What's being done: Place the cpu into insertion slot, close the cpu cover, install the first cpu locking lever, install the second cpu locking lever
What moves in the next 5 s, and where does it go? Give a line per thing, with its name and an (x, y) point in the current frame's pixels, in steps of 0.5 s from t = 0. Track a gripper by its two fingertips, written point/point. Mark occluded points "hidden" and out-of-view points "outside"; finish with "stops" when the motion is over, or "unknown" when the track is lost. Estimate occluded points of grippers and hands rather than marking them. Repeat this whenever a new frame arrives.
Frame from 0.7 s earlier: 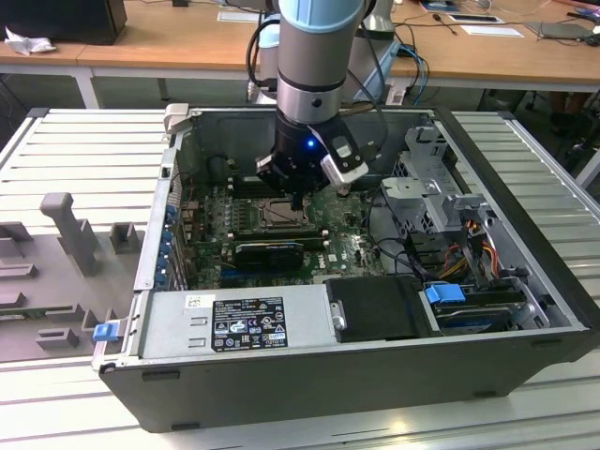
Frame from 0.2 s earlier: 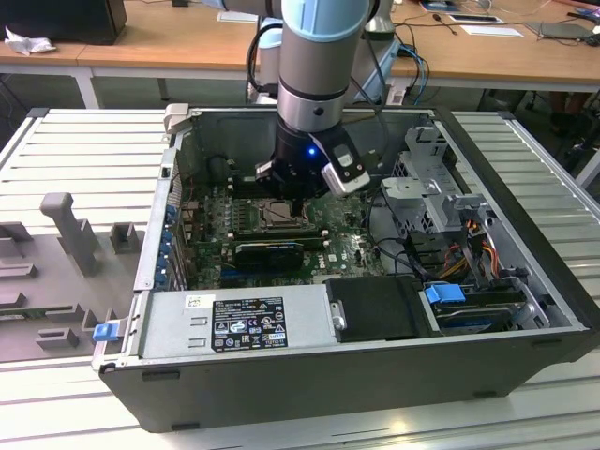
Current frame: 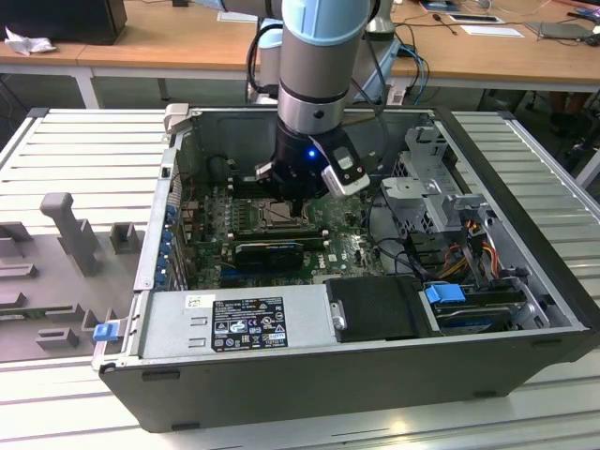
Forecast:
gripper: (296, 215)/(295, 215) (294, 219)/(294, 219) (282, 220)/(282, 220) (274, 222)/(274, 222) (274, 223)/(274, 223) (272, 223)/(272, 223) (268, 224)/(268, 224) (267, 228)/(266, 229) (263, 229)/(263, 229) stops

